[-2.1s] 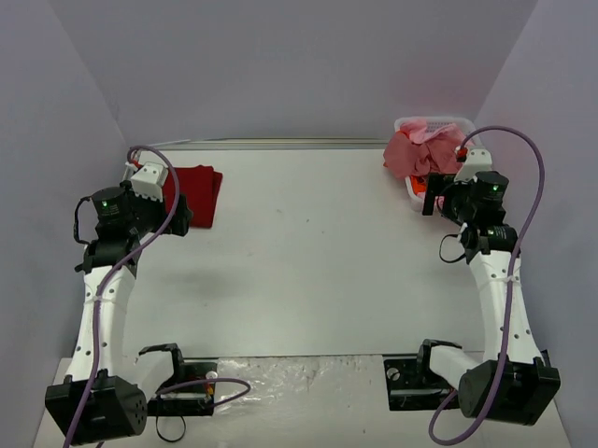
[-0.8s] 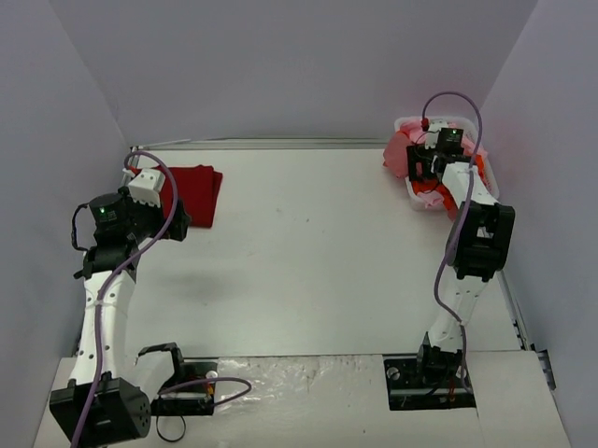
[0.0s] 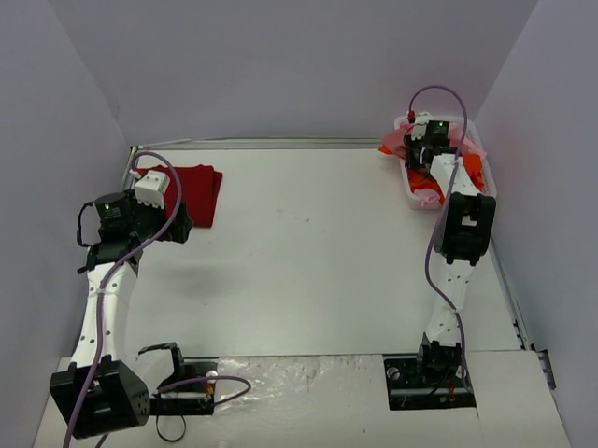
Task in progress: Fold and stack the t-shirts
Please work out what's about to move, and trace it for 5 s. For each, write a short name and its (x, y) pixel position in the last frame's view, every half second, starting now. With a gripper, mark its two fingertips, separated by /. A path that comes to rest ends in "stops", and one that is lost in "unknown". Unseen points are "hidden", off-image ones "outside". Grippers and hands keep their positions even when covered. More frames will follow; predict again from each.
dusty red t-shirt: (428, 157) (429, 159) (426, 162) (426, 159) (407, 153) (340, 223) (334, 254) (334, 254) (334, 253) (332, 243) (286, 222)
robot's left gripper: (159, 215)/(190, 223) (160, 216)/(191, 224) (161, 215)/(192, 224) (162, 215)/(192, 224) (162, 215)/(192, 224) (161, 215)/(191, 224) (172, 215)/(201, 227) (255, 183)/(272, 207) (312, 212)/(323, 234) (325, 217)/(325, 218) (237, 190)/(237, 190)
robot's right gripper: (408, 162)/(410, 162) (409, 166)/(409, 166) (420, 148)/(420, 148) (425, 142)/(425, 142) (392, 97)/(392, 97) (343, 165)/(357, 148) (353, 196)/(373, 174) (385, 246)/(410, 224) (399, 241)/(426, 224) (398, 241)/(424, 225) (374, 231)/(393, 213)

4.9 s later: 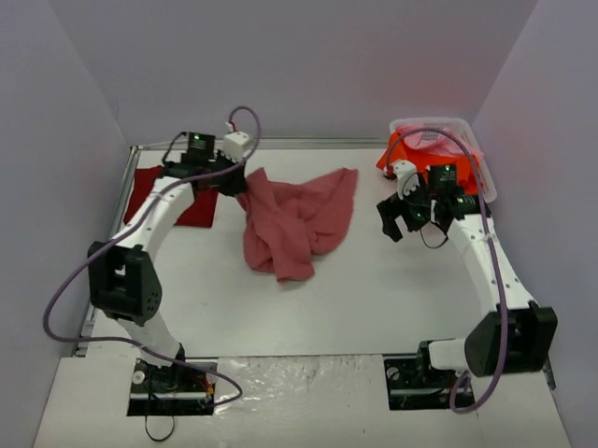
dusty red t-shirt: (297, 220) (240, 229) (268, 227) (264, 232) (261, 233) (271, 235) (297, 237) (305, 235) stops
robot's left gripper: (248, 189)/(248, 189) (239, 228)/(239, 228) (250, 190)/(250, 190) (245, 204)/(245, 204) (242, 207)/(242, 207) (242, 213)/(243, 214) (250, 225)/(266, 250) (228, 187)/(245, 207) (235, 183)/(249, 203) (237, 198)/(237, 198) (218, 181)/(228, 193)
robot's right gripper: (383, 232)/(405, 215) (338, 240)/(348, 224) (325, 255)/(329, 245) (301, 261)/(302, 253) (289, 273)/(289, 273) (322, 256)/(322, 256) (367, 240)/(367, 240) (379, 236)/(379, 236) (381, 238)/(381, 238) (383, 240)/(383, 240) (383, 216)/(383, 216)

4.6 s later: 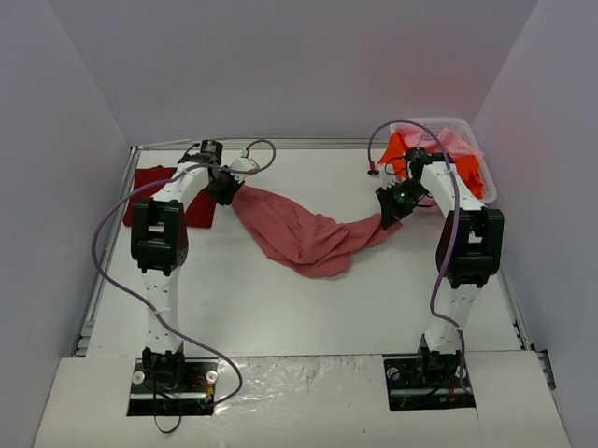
dusty red t-shirt: (306, 234) (307, 233) (308, 232) (308, 233) (306, 224) (304, 186) (301, 237) (306, 250) stops
robot's left gripper: (230, 204)/(230, 204) (217, 181)/(232, 200) (230, 172)/(242, 192) (240, 188)/(242, 193) (232, 199)/(232, 199) (192, 154)/(192, 154) (191, 259)/(195, 270) (207, 227)/(214, 239) (215, 217)/(224, 227) (193, 226)/(204, 237) (188, 242)/(201, 254)
robot's right gripper: (383, 228)/(383, 228) (384, 222)/(384, 222) (386, 228)/(386, 228) (388, 232)/(388, 232) (388, 219)/(388, 219) (404, 183)/(404, 183) (408, 231)/(419, 221) (401, 233)/(413, 222) (363, 221)/(372, 209) (340, 219)/(348, 207) (322, 202)/(333, 188)

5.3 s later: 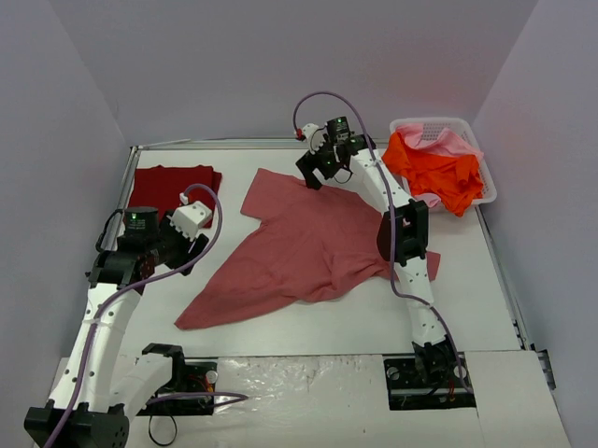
dusty red t-shirt: (306, 250) (306, 250) (306, 250) (305, 252) (313, 235) (335, 218) stops
robot's left gripper: (183, 242)/(198, 254) (182, 249)/(197, 262) (179, 249)/(195, 261) (179, 249)/(195, 262) (182, 251)/(199, 264) (183, 250)/(199, 262) (189, 247)/(205, 254) (187, 239)/(201, 242) (196, 237)/(203, 238) (198, 239)/(201, 239) (194, 243)/(194, 243)
robot's right gripper: (308, 187)/(323, 170) (302, 194)/(317, 179) (298, 198)/(311, 185) (300, 193)/(300, 193) (321, 178)/(321, 178) (351, 174)/(351, 174) (348, 177)/(348, 177) stops

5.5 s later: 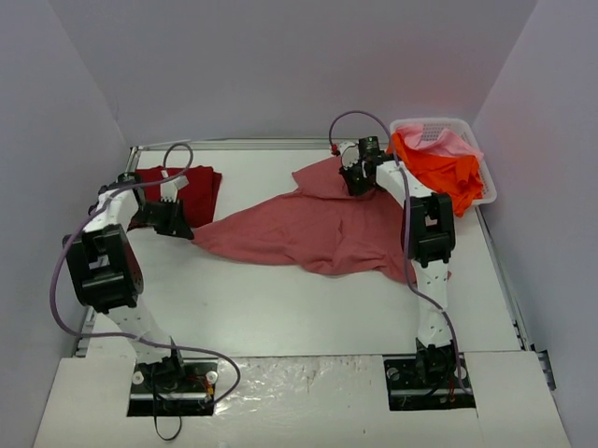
dusty red t-shirt: (330, 226) (319, 216) (301, 190) (331, 230) (312, 204) (300, 188) (304, 216) (311, 245) stops
robot's left gripper: (193, 239)/(193, 239) (172, 194)/(172, 194) (149, 181)/(149, 181) (154, 201)/(154, 201) (177, 182)/(177, 182) (166, 136)/(166, 136) (178, 272)/(186, 282) (191, 218)/(202, 228) (210, 197)/(219, 202) (225, 197)/(235, 202) (225, 166)/(236, 170)
robot's right gripper: (351, 194)/(351, 194) (364, 151)/(364, 151) (426, 131)/(426, 131) (440, 156)/(440, 156) (392, 150)/(392, 150) (420, 105)/(420, 105) (420, 242)/(446, 227) (399, 208)/(407, 203) (388, 180)/(390, 179) (376, 200)/(376, 200) (378, 198)/(378, 198)

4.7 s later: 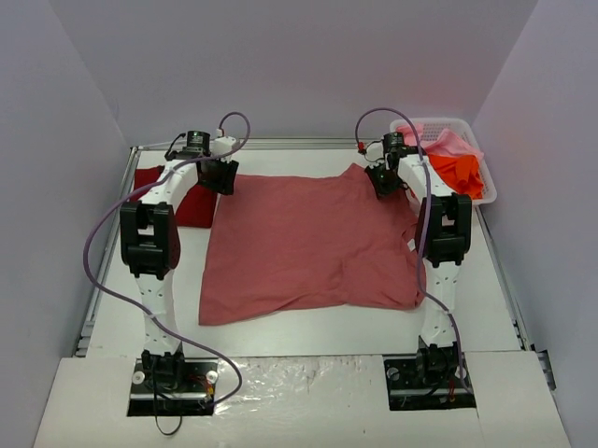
orange t-shirt: (437, 174) (437, 174) (438, 174) (440, 174) (448, 174) stops
robot's left gripper: (222, 188)/(232, 193) (228, 172)/(238, 177) (226, 178)/(238, 183) (234, 182)/(234, 182) (228, 191)/(228, 191) (226, 194)/(226, 194) (224, 194)/(224, 194) (222, 198)/(222, 198) (212, 188)/(212, 188) (212, 192)/(212, 192) (210, 205)/(210, 205)
robot's right gripper: (377, 198)/(377, 198) (379, 197)/(379, 197) (379, 198)/(380, 197) (382, 197)/(388, 194) (385, 188)/(393, 184) (386, 189)/(395, 184) (382, 188)/(384, 187) (380, 188)/(386, 185) (377, 190)/(384, 186) (371, 189)/(381, 182) (373, 178)/(384, 172)

